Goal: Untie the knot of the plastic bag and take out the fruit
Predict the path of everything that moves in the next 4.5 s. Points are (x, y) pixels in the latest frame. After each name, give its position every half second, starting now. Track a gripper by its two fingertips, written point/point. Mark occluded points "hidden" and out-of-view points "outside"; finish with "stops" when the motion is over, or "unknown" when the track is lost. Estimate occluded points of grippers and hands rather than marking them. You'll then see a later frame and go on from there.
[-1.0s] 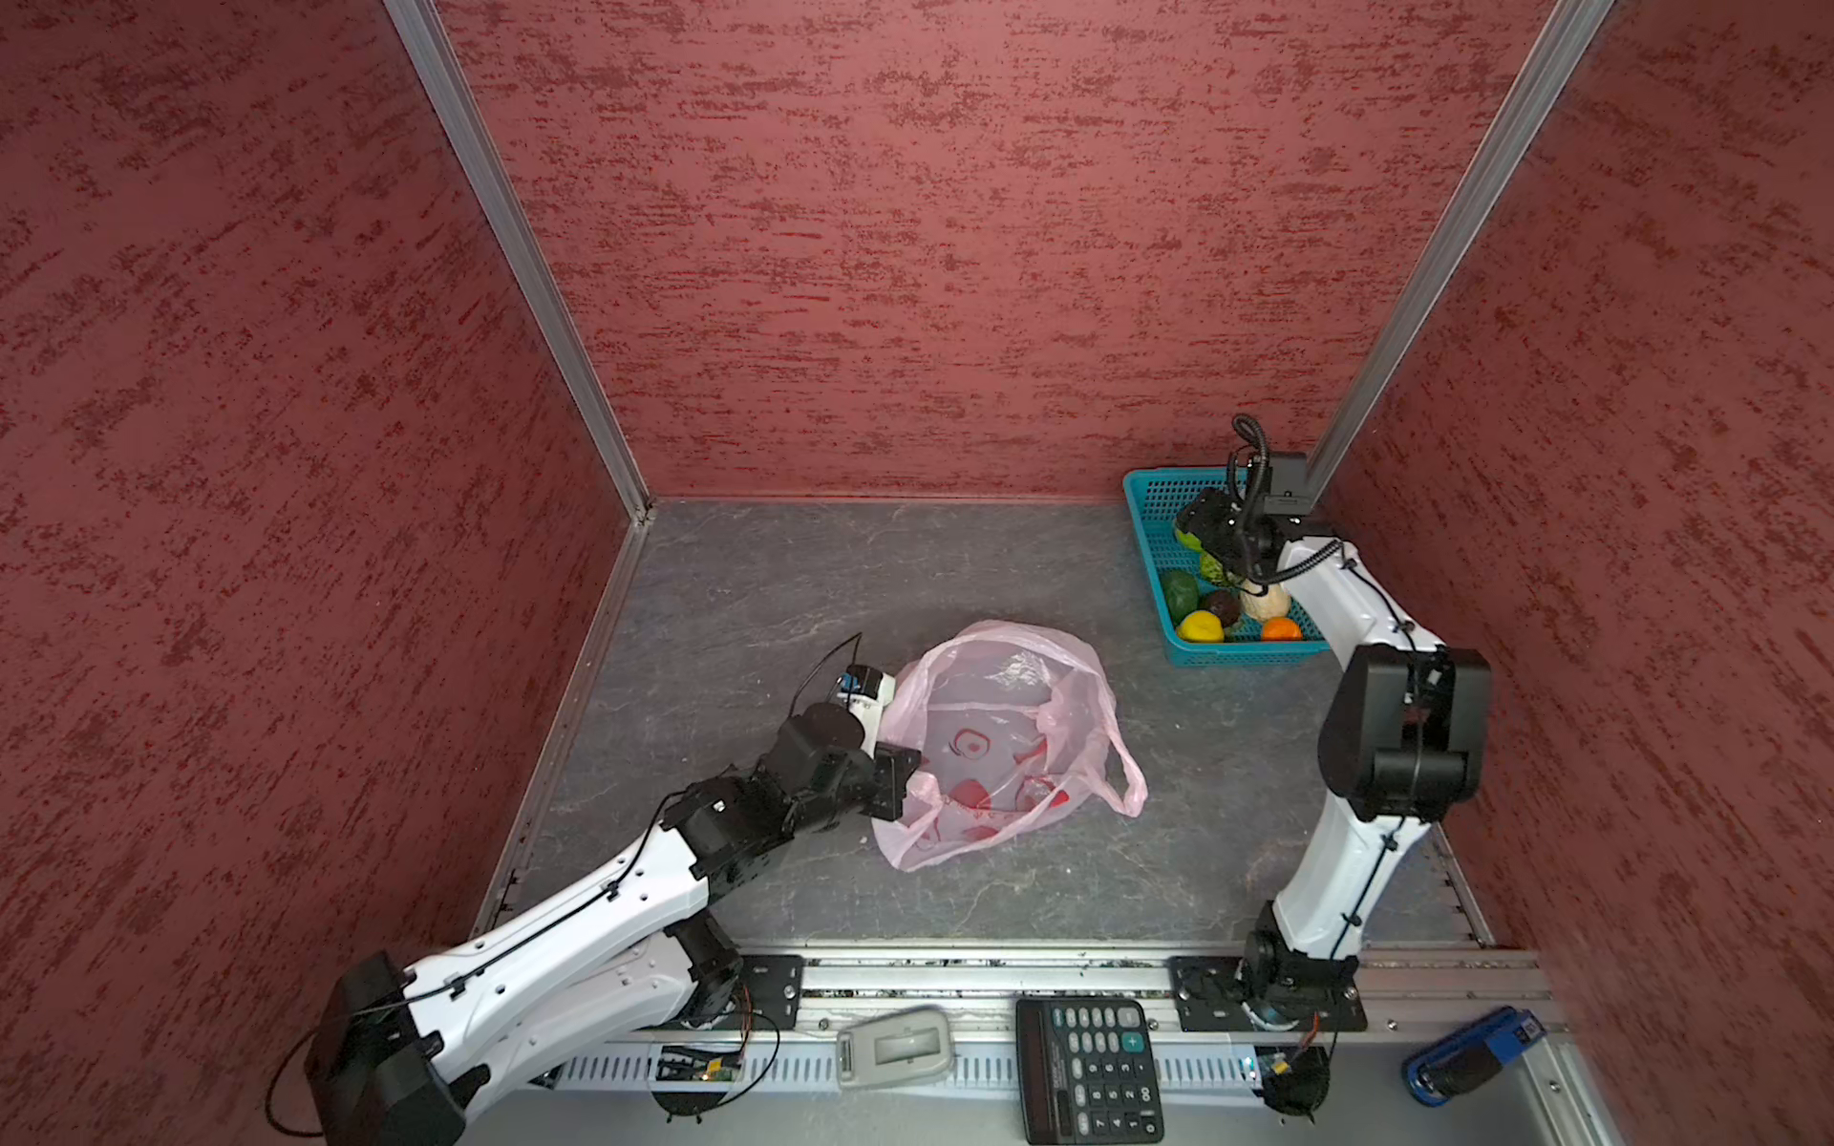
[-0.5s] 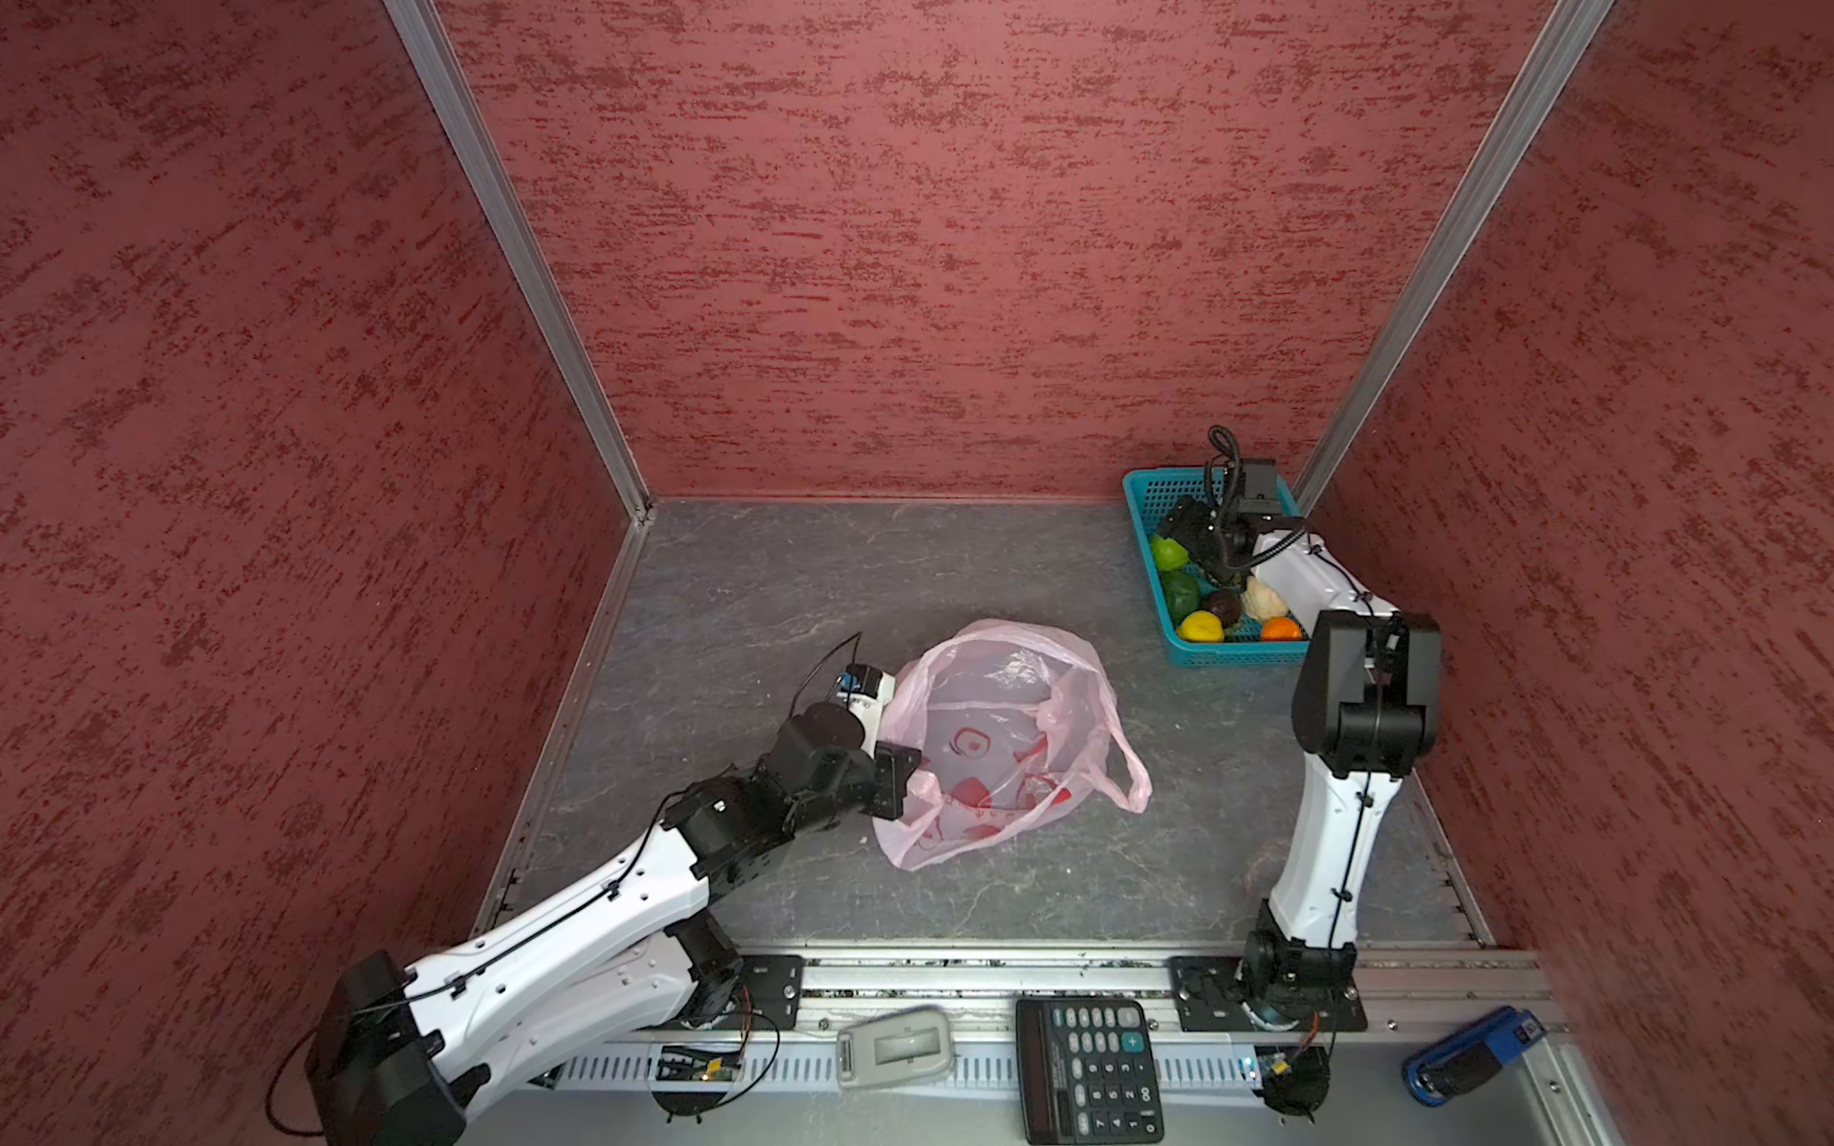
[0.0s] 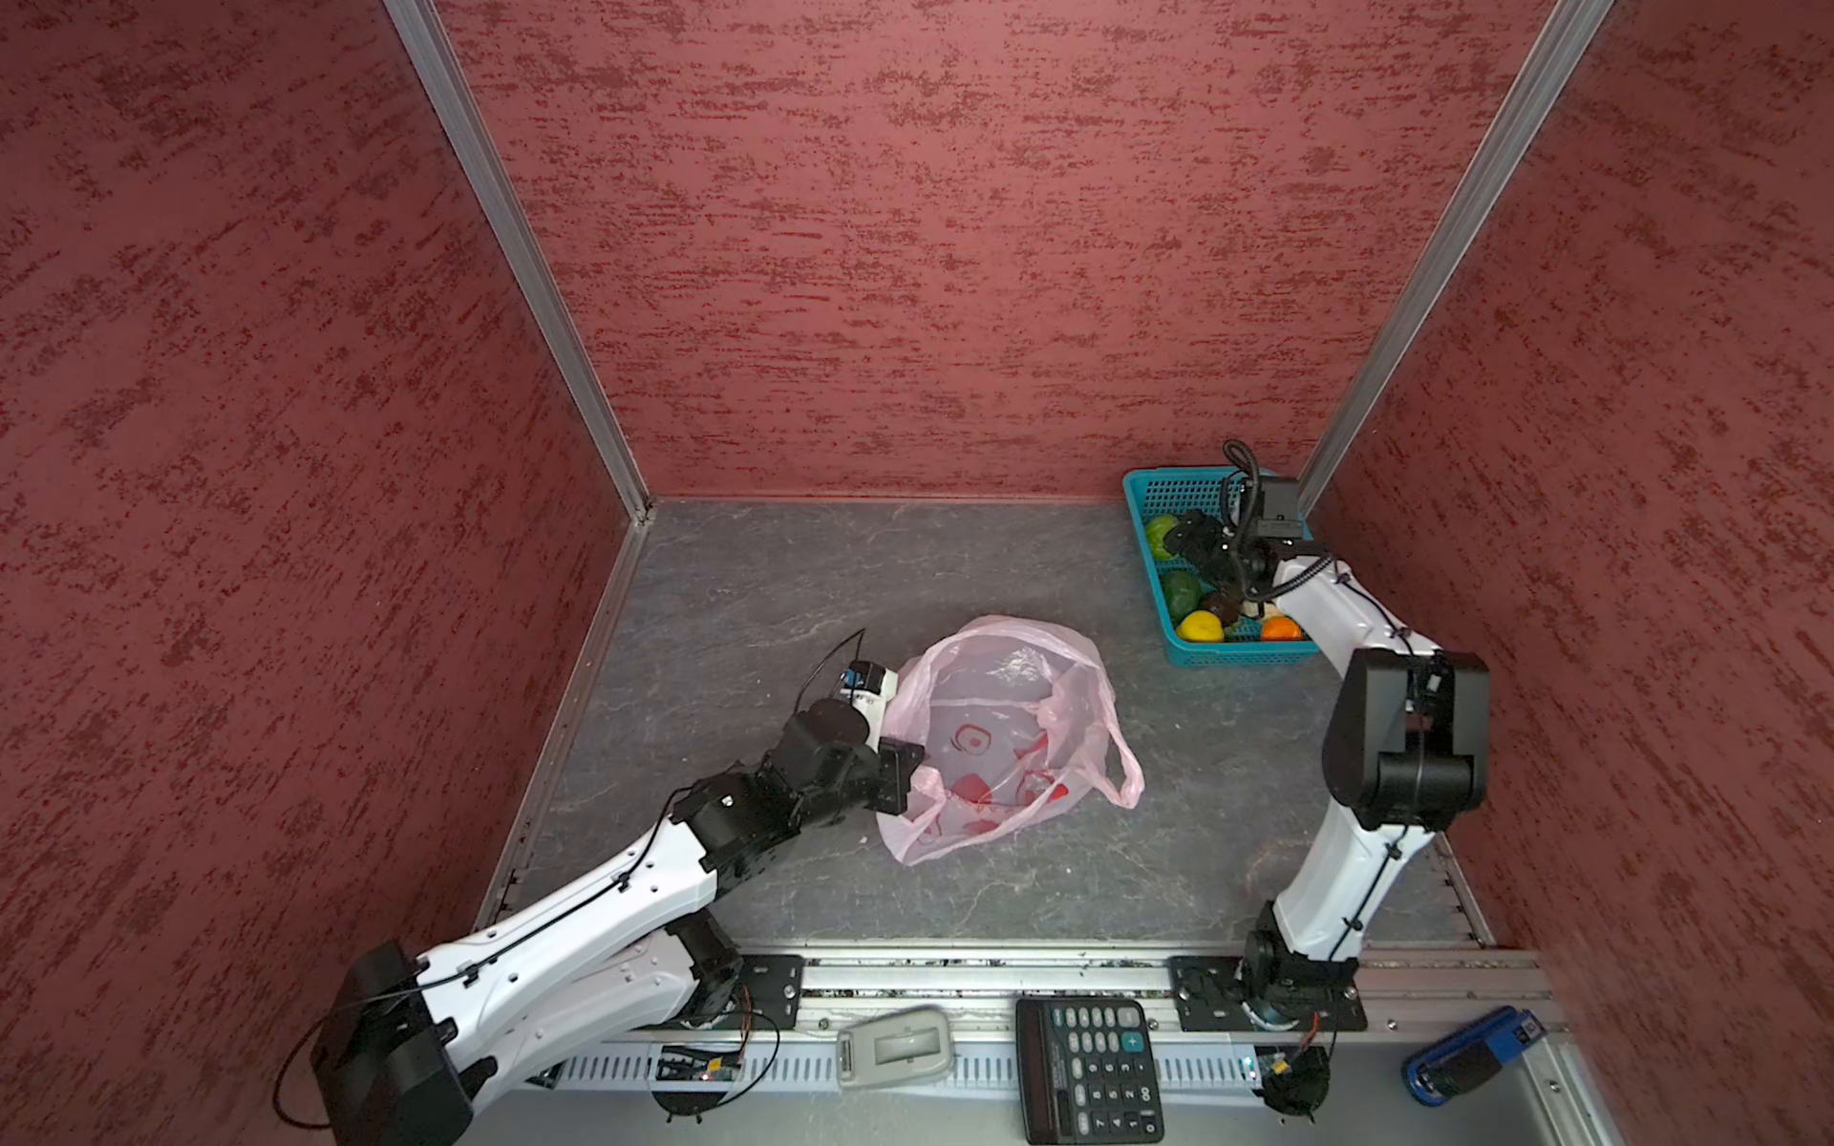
pink plastic bag: (1000, 736) (997, 689) (1000, 644) (1004, 610) (1001, 596) stops
left gripper: (926, 753)/(917, 776) (924, 714)/(918, 739) (940, 662)/(936, 684) (961, 623)/(953, 646) (943, 623)/(934, 660) (867, 652)/(864, 703) (805, 658)/(806, 712) (791, 636)/(794, 690) stops
right gripper: (1169, 539)/(1195, 573) (1151, 612)/(1174, 643) (1148, 652)/(1171, 687) (1155, 680)/(1178, 714) (1146, 682)/(1169, 716) (1148, 650)/(1162, 688) (1172, 632)/(1176, 676) (1186, 642)/(1183, 688) stops

